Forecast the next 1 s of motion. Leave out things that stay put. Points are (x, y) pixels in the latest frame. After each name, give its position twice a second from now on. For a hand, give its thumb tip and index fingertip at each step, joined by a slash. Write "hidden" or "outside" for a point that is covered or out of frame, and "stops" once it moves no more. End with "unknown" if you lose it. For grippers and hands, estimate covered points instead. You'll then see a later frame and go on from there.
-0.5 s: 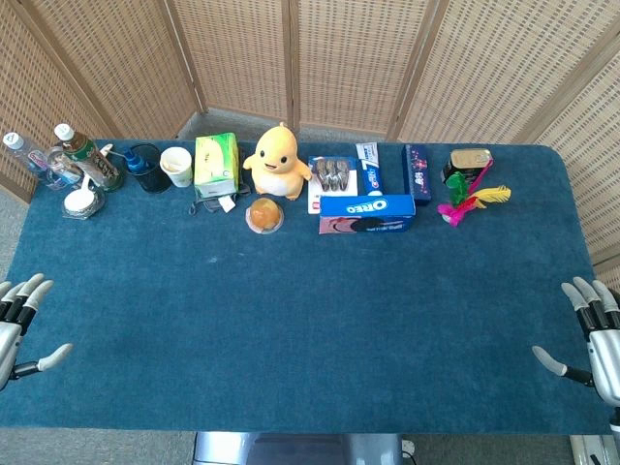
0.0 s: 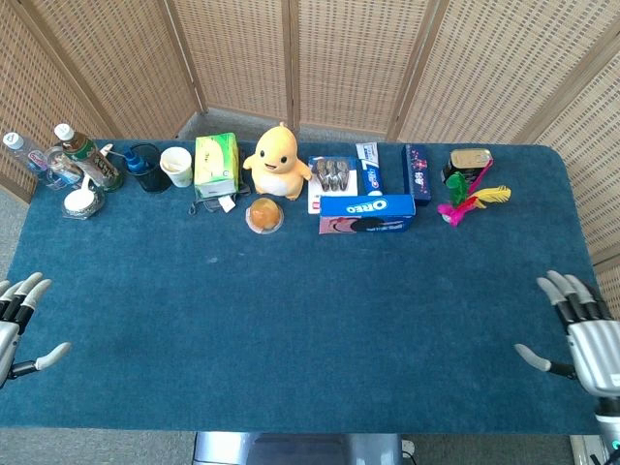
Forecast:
left robot hand: (69, 345)/(49, 281) (63, 340)/(43, 278) (59, 336)/(38, 275)
right robot hand: (516, 347)/(539, 280) (429, 311)/(405, 274) (353, 339)/(316, 318)

